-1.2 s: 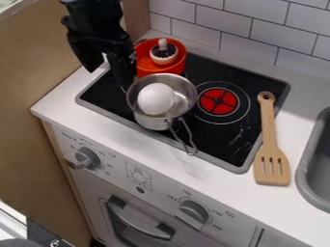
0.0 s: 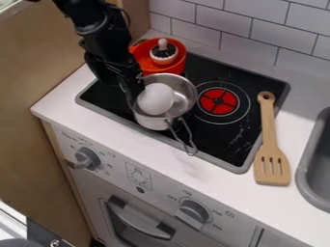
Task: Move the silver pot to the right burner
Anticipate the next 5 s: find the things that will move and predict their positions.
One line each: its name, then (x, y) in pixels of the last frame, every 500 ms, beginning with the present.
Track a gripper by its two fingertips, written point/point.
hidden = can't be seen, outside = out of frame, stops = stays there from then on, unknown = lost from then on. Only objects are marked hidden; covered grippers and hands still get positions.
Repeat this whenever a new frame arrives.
silver pot with wire handle: (162, 104) (164, 103) (164, 103) (161, 104) (159, 106) (153, 103) (160, 94) (190, 82) (219, 73) (218, 75) (216, 80)
white egg: (156, 98) (164, 101) (166, 103) (160, 105) (154, 107) (153, 108) (167, 100) (197, 87) (225, 79) (224, 82) (216, 79)
black robot gripper: (107, 85)/(136, 102) (114, 92)/(140, 106) (115, 96)/(140, 108) (120, 102)/(136, 109) (124, 108)/(132, 111) (120, 100)/(125, 102) (126, 84)/(131, 86) (154, 73)/(159, 75) (182, 65)/(188, 67) (183, 66)/(190, 67) (180, 66)/(197, 69)

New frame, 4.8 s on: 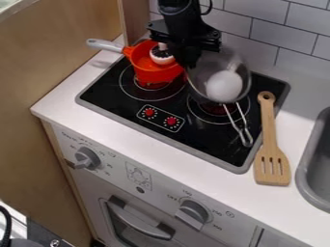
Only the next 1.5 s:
silver pot with wire handle: (218, 77) (213, 83) stops
white egg: (224, 86) (211, 73) (217, 77) (204, 77)
black robot gripper: (184, 67)/(192, 68) (174, 67)/(204, 72) (163, 72)/(201, 79) (147, 75)/(186, 84)

